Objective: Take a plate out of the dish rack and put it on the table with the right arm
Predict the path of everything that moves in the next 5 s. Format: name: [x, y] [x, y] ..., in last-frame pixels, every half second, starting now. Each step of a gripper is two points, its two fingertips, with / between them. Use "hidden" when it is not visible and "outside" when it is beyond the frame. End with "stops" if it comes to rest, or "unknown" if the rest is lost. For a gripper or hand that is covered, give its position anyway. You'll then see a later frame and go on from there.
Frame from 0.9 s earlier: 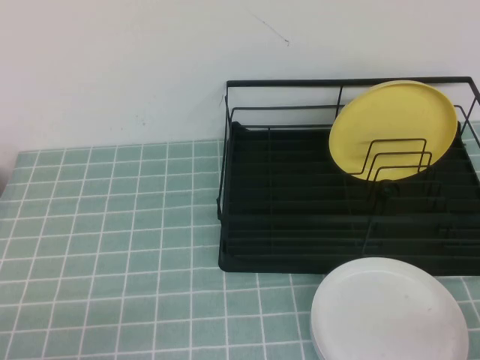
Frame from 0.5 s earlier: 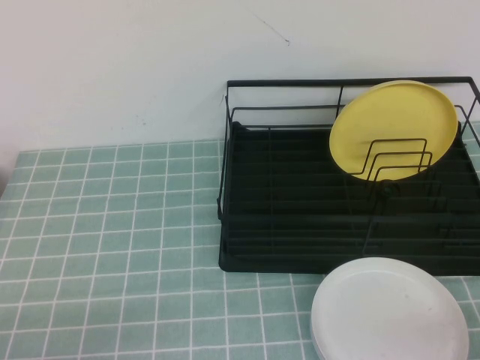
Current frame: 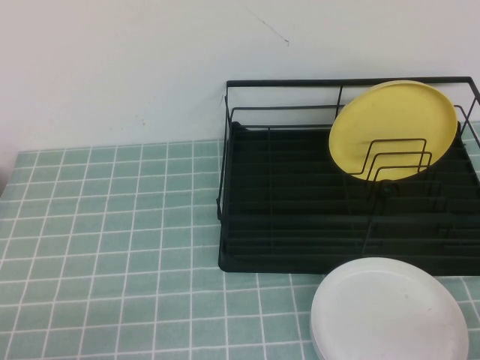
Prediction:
yellow plate: [393, 130] [393, 130] [393, 130] [393, 130] [393, 130] [393, 130] [393, 130] [393, 130] [393, 130] [392, 124] [414, 141]
robot's right gripper: outside outside outside outside outside [476, 99]/outside [439, 99]/[451, 77] [426, 101]/[436, 81] [423, 106]/[433, 87] [426, 91]/[428, 87] outside

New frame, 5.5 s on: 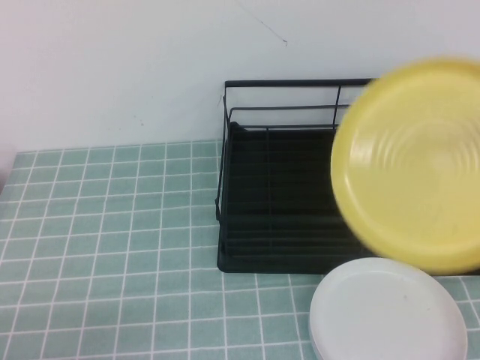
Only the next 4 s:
yellow plate: [440, 165] [408, 265] [392, 307] [390, 319] stops
robot's right gripper: outside [466, 304]/[470, 303] [451, 309]/[454, 309] [451, 314]/[477, 312] outside outside outside outside outside

